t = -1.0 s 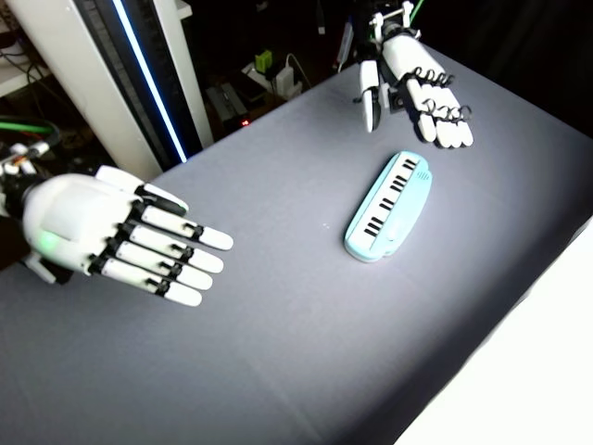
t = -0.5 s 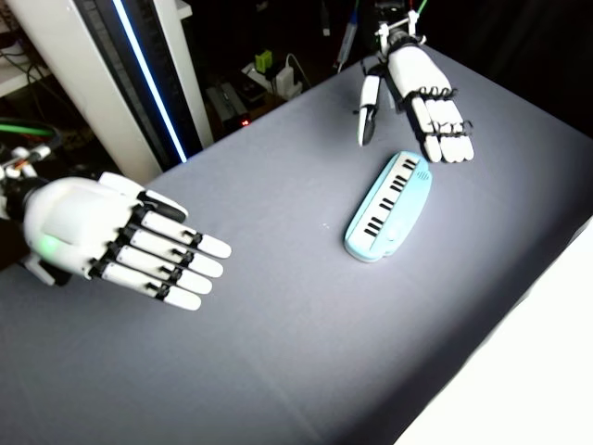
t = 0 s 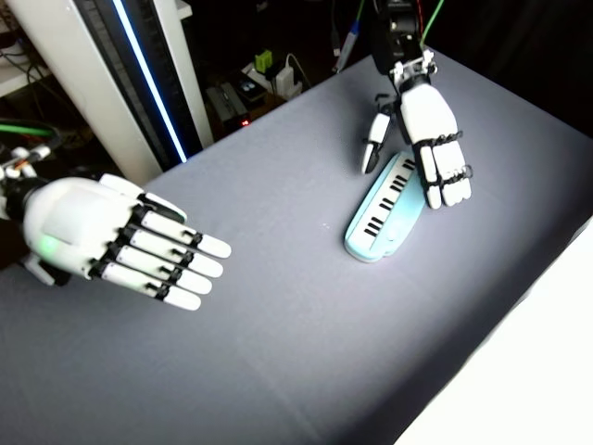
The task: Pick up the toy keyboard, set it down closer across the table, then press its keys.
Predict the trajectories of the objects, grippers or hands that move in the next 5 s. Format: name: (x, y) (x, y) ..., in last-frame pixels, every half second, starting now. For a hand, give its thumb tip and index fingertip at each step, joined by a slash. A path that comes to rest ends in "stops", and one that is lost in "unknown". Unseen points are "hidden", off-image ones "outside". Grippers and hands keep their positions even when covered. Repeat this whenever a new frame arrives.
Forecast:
light blue toy keyboard: (389, 207) (389, 207) (387, 205) (385, 203) (333, 209) (277, 242) (274, 259) stops
left hand: (184, 220)/(229, 252) (184, 221)/(228, 255) (184, 221)/(227, 256) (184, 221)/(227, 257) (181, 212)/(219, 249) (176, 189)/(213, 221) (178, 180)/(217, 208) (202, 194)/(251, 223) (222, 205)/(265, 241) (218, 210)/(268, 240) (211, 210)/(260, 243)
right hand: (365, 172)/(435, 206) (363, 185)/(431, 226) (363, 184)/(424, 223) (362, 184)/(418, 220) (323, 185)/(363, 230) (275, 206)/(299, 266) (258, 199)/(291, 268) (347, 163)/(403, 190) (386, 139)/(453, 141) (389, 134)/(458, 131) (391, 133)/(461, 130)

